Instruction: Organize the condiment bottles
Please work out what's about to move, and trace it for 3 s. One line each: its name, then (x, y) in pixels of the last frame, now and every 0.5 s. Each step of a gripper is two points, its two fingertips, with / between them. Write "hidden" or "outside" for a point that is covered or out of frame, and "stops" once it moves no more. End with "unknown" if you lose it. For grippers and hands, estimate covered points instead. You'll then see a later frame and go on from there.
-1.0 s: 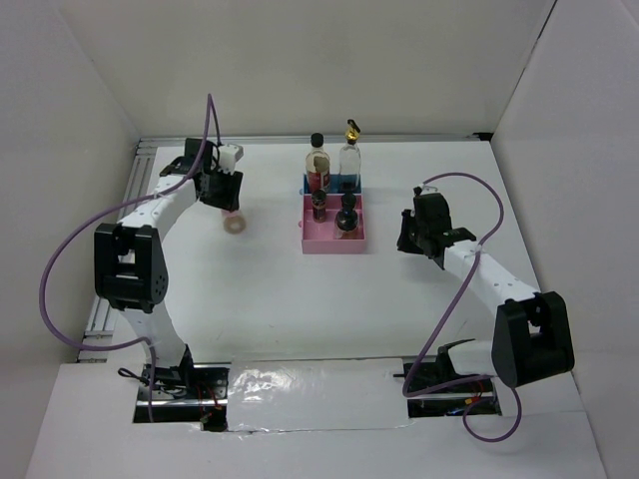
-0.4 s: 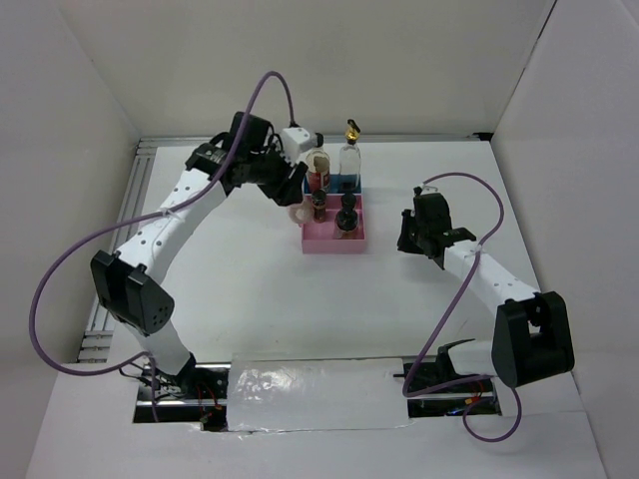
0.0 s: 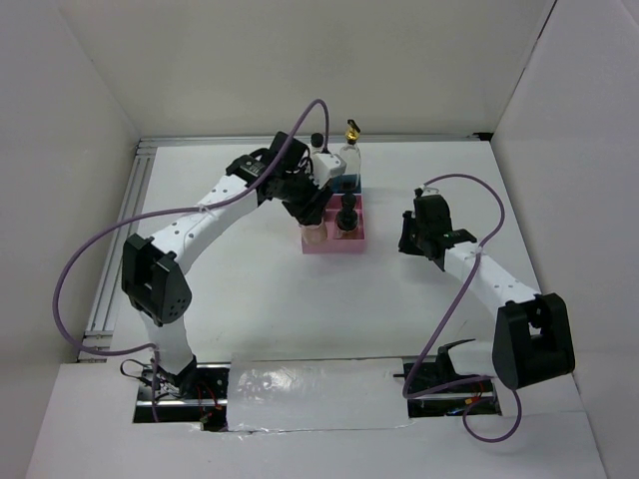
robot's left gripper: (310, 209)/(321, 222) (316, 206)/(327, 220) (315, 217)/(325, 229) (309, 212)/(326, 231) (307, 198)/(327, 219) (188, 200)/(220, 212) (183, 270)/(213, 277)
robot's right gripper: (399, 244)/(405, 245) (400, 245)/(406, 246) (401, 246)/(407, 247) (403, 248)/(409, 248) (398, 246)/(417, 248) (400, 243)/(430, 248) (402, 253)/(433, 262)

